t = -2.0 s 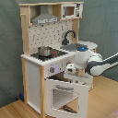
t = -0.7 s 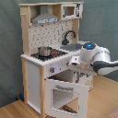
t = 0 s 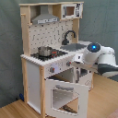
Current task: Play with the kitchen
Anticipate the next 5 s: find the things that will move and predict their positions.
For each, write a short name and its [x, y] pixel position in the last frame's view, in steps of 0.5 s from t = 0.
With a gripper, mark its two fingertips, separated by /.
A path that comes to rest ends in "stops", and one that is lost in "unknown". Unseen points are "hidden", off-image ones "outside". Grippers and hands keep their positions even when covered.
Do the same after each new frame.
gripper: [78, 69]/[89, 72] [79, 65]/[90, 68] [80, 62]/[91, 65] [79, 60]/[90, 63] [76, 59]/[87, 62] [73, 59]/[82, 62] [69, 59]/[78, 62] [67, 61]/[75, 63] [65, 64]/[72, 67] [63, 70]/[69, 73] [62, 75]/[68, 78]

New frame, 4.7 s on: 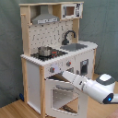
white oven door with window: [66, 101] [66, 101] [66, 101] [66, 101] [66, 101] [66, 99] [66, 97] [65, 95] [64, 94] [63, 93] [62, 92]
gripper: [63, 72]/[69, 75] [62, 76]/[67, 80] [62, 80]/[66, 85] [62, 83]/[66, 89] [63, 84]/[67, 92] [68, 81]/[71, 89] [72, 79]/[75, 87] [72, 77]/[77, 83] [70, 77]/[75, 82] [67, 76]/[74, 81] [65, 76]/[72, 79]

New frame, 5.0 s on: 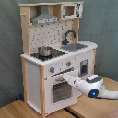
white oven door with window: [62, 92] [61, 91] [60, 91] stops
gripper: [65, 76]/[72, 79] [63, 74]/[70, 77] [61, 74]/[69, 76] [61, 71]/[68, 72] [61, 74]/[69, 73] [58, 71]/[65, 70] [54, 70]/[61, 68] [52, 71]/[59, 67] [55, 68]/[55, 68] [54, 69]/[54, 69] [53, 69]/[53, 69]

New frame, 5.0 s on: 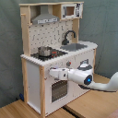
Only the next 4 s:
gripper: [53, 69]/[53, 69] [53, 69]/[53, 69] [53, 69]/[53, 69] [53, 69]/[53, 69] [54, 70]/[54, 70] [54, 70]/[54, 70] [51, 66]/[56, 73] [54, 69]/[57, 76] [57, 67]/[61, 74]

